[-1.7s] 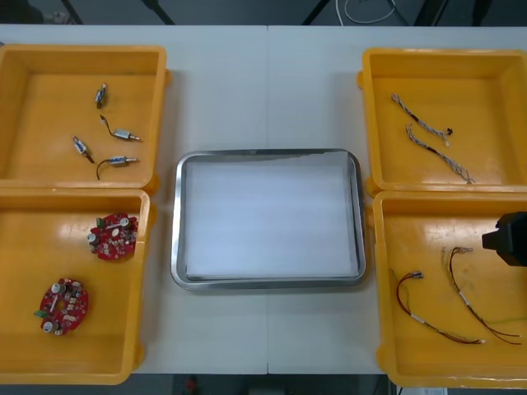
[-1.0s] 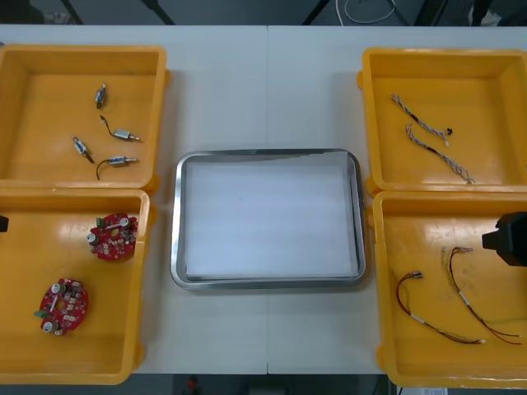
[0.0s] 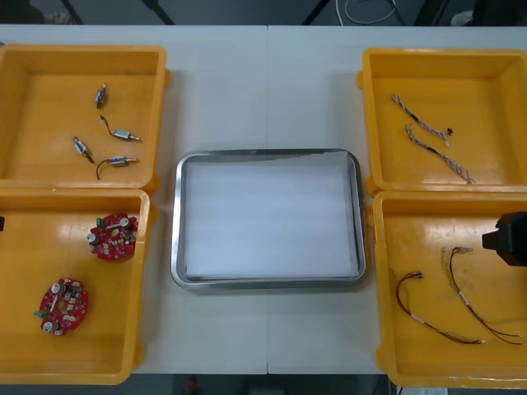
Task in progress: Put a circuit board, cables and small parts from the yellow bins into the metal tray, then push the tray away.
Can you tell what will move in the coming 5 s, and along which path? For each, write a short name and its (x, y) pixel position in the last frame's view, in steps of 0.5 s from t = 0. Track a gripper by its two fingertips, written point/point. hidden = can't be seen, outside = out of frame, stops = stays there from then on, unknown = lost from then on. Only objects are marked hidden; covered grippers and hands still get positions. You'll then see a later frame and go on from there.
robot's left gripper: (2, 225)/outside (2, 225)/outside (2, 225)/outside (6, 227)/outside (18, 237)/outside (39, 260)/(10, 263) (56, 273)/(29, 276) (69, 280)/(43, 283) (71, 284)/(46, 287) (74, 285)/(49, 288) (65, 286)/(57, 287)
robot's right gripper: (483, 243)/(516, 244) (483, 243)/(516, 244) (483, 243)/(516, 244) (483, 243)/(516, 244) (483, 243)/(516, 244) (482, 253)/(514, 255) (473, 286)/(502, 284) (468, 294)/(493, 288) (451, 306)/(475, 299) (455, 306)/(479, 295) (451, 305)/(473, 294)

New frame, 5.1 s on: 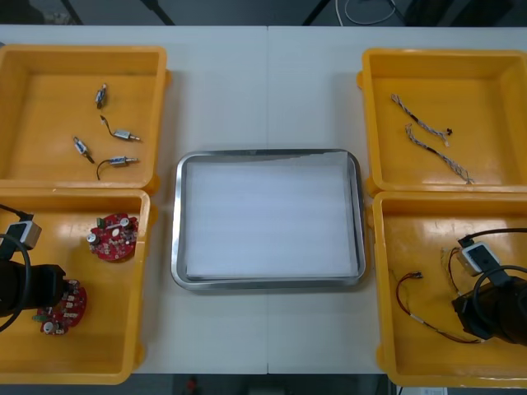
red circuit board: (62, 307) (49, 281) (36, 256) (100, 205) (161, 216) (207, 234) (215, 240) (222, 245) stops
red, black and yellow cable: (472, 300) (487, 302) (501, 304) (511, 249) (494, 233) (478, 228) (476, 226) (470, 223) (438, 215) hidden hidden
robot's left gripper: (65, 286)/(57, 287) (49, 282)/(41, 283) (45, 234)/(35, 234) (107, 184)/(97, 184) (175, 191)/(166, 189) (214, 217)/(206, 215) (223, 225)/(215, 224) (233, 228)/(208, 223) (223, 217)/(195, 214) (180, 151)/(151, 156) (105, 129)/(76, 140)
robot's right gripper: (454, 304)/(471, 296) (466, 309)/(466, 309) (495, 305)/(496, 305) (504, 244)/(505, 243) (475, 228)/(476, 227) (467, 230)/(467, 229) (467, 229)/(467, 229) (462, 226)/(462, 226) (426, 215)/(426, 215) (351, 203)/(351, 202) (318, 227)/(318, 227)

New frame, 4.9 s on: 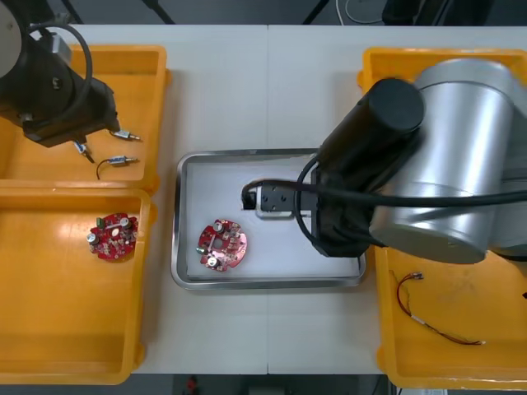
small silver motor with wire: (82, 149) (82, 149) (82, 149) (82, 149) (80, 150) (78, 151) (78, 143) (89, 137) (143, 157) (197, 177) (207, 187)
robot's left gripper: (117, 129)/(89, 139) (84, 129)/(57, 142) (80, 126)/(58, 141) (85, 139)/(64, 152) (89, 145)/(68, 158) (83, 148)/(76, 153) (81, 136)/(73, 140) (101, 124)/(91, 127) (171, 158)/(161, 158) (213, 174)/(204, 174) (215, 183)/(206, 182)
robot's right gripper: (318, 218)/(318, 217) (302, 232)/(302, 231) (302, 247)/(302, 247) (299, 262)/(298, 238) (299, 247)/(301, 219) (328, 219)/(334, 190) (365, 159)/(380, 131) (429, 138)/(452, 116) (464, 147)/(490, 132) (459, 155)/(483, 146) (454, 145)/(478, 136)

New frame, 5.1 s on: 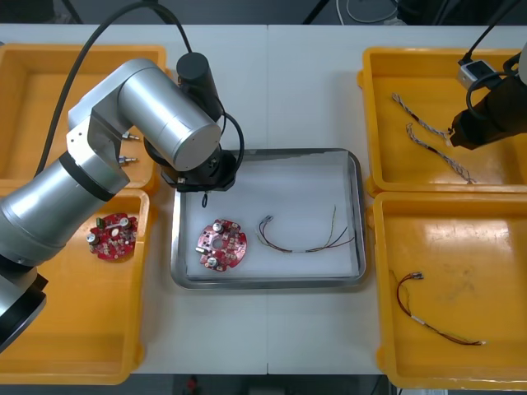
small silver motor with wire: (207, 188) (220, 195) stops
twisted black and white cable: (439, 154) (439, 154) (438, 154) (436, 153) (441, 152) (455, 131) (423, 117) (360, 130) (313, 160) (290, 190) (294, 194)
robot's left gripper: (214, 184)/(206, 184) (223, 187)/(198, 185) (216, 177)/(189, 177) (170, 124)/(141, 130) (123, 94)/(96, 100) (113, 80)/(88, 87) (106, 83)/(82, 86) (103, 86)/(80, 89) (110, 98)/(88, 101) (107, 99)/(100, 100) (110, 104)/(102, 105)
robot's right gripper: (453, 143)/(477, 135) (439, 155)/(461, 148) (424, 156)/(446, 149) (432, 159)/(435, 158) (439, 159)/(440, 159) (457, 141)/(458, 141) (423, 112)/(424, 112) (365, 134)/(365, 133) (314, 169)/(314, 169) (294, 189)/(295, 188) (293, 204)/(295, 194)

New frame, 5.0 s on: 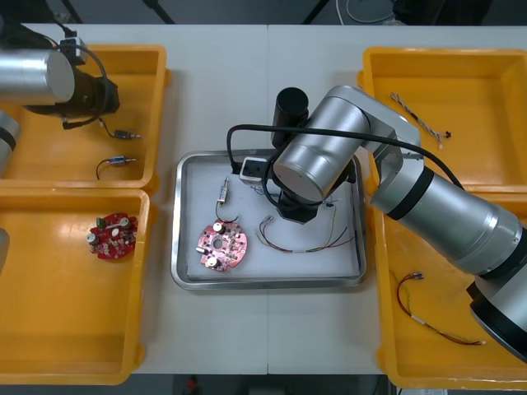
small silver motor with wire: hidden hidden (82, 92) hidden hidden hidden hidden (238, 197) stops
robot's left gripper: (110, 104)/(102, 105) (100, 93)/(91, 94) (93, 99)/(84, 98) (130, 115)/(120, 115) (203, 152)/(194, 151) (243, 179)/(234, 179) (253, 193)/(237, 193) (253, 196)/(227, 195) (225, 165)/(195, 167) (129, 154)/(100, 156) (41, 172)/(9, 172)
robot's right gripper: (293, 204)/(295, 194) (300, 208)/(307, 184) (330, 155)/(344, 129) (387, 147)/(413, 129) (447, 165)/(478, 159) (495, 219)/outside (491, 245)/(525, 245) (489, 246)/(522, 246) (487, 244)/(520, 244) (451, 246)/(480, 237) (374, 251)/(395, 228)

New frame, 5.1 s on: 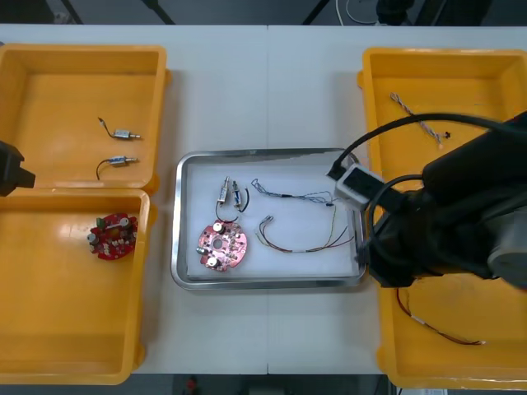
red circuit board: (222, 245) (222, 245) (222, 245) (222, 245) (222, 245) (220, 239) (223, 209) (214, 179) (215, 157) (218, 137) (225, 120)
red, black and yellow cable: (303, 238) (303, 238) (303, 238) (303, 238) (303, 238) (301, 232) (303, 201) (295, 173) (294, 151) (296, 130) (300, 113)
small silver motor with wire: (223, 197) (223, 197) (223, 197) (223, 197) (223, 197) (221, 191) (225, 163) (218, 137) (219, 117) (221, 99) (226, 82)
twisted black and white cable: (294, 194) (294, 194) (294, 194) (294, 194) (294, 194) (293, 189) (295, 161) (286, 138) (285, 118) (287, 98) (290, 82)
small silver motor with wire: (238, 197) (238, 197) (238, 197) (238, 197) (238, 197) (236, 191) (239, 163) (232, 137) (232, 117) (235, 99) (240, 82)
metal tray with white liner: (268, 219) (268, 219) (268, 219) (268, 219) (268, 219) (266, 213) (270, 183) (262, 156) (261, 135) (264, 114) (268, 97)
robot's left gripper: (34, 180)/(1, 179) (13, 217)/outside stops
robot's right gripper: (361, 259)/(380, 234) (302, 276)/(314, 247) (279, 290)/(284, 260) (274, 299)/(276, 271) (271, 295)/(273, 271) (269, 282)/(269, 274) (271, 249)/(271, 242) (259, 212)/(260, 206) (266, 183)/(266, 177) (263, 161)/(263, 156) (270, 149)/(270, 142)

